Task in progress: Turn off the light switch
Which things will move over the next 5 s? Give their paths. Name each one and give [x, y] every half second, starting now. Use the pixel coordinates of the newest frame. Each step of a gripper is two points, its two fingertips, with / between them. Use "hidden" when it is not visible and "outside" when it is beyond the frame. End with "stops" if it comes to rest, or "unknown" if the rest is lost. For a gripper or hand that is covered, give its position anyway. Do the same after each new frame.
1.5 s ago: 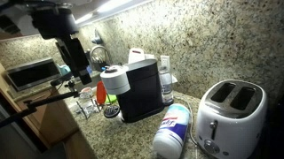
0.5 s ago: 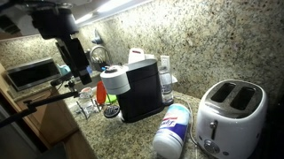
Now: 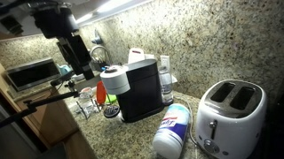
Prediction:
gripper: [91, 78]/[81, 74] [99, 67]/[86, 70] [108, 51]/[97, 60] [114, 45]/[105, 55] [112, 48]/[104, 57] [112, 46]/[105, 55] [107, 58]/[100, 63] [109, 61]/[102, 63] [118, 64]/[111, 66] [118, 64]/[111, 65] [121, 64]/[114, 66]

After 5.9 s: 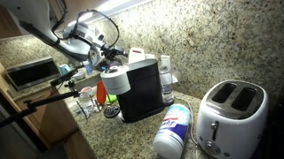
gripper: [127, 56]/[121, 61] [133, 57]/[127, 60] [133, 61]/[126, 61] [137, 55]/[130, 56] [137, 56]/[130, 57] [139, 56]/[133, 57] [147, 57]/[140, 58] [147, 57]/[140, 57] [147, 58]/[140, 56] [147, 58]/[143, 56] [147, 57]/[146, 57]

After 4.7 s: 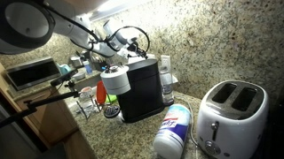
gripper: [147, 58]/[144, 56] [147, 57]/[147, 57] [151, 57]/[151, 57] [152, 59]/[152, 59] [151, 59]/[151, 59] stops

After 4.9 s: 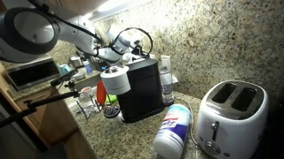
gripper: [151, 60]/[151, 60] [151, 61]/[151, 61] [152, 61]/[151, 61] [152, 66]/[152, 66] [151, 61]/[151, 61] [148, 58]/[148, 58] [148, 57]/[148, 57] [149, 58]/[149, 58] [149, 58]/[149, 58] [151, 59]/[151, 59] [151, 61]/[151, 61]

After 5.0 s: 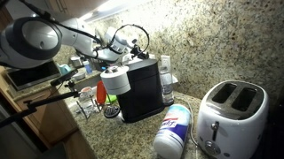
gripper: [151, 61]/[151, 61] [151, 61]/[151, 61] [151, 64]/[151, 64] [151, 69]/[151, 69] [148, 62]/[147, 62] [143, 57]/[143, 57] [138, 57]/[138, 57] [131, 55]/[131, 55] [121, 52]/[121, 52] [113, 49]/[113, 49] [109, 48]/[109, 48]

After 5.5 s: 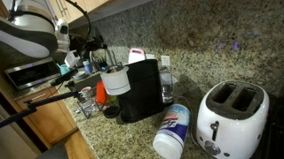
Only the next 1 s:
gripper: [106, 47]/[106, 47] [104, 44]/[104, 44] [102, 41]/[101, 41]

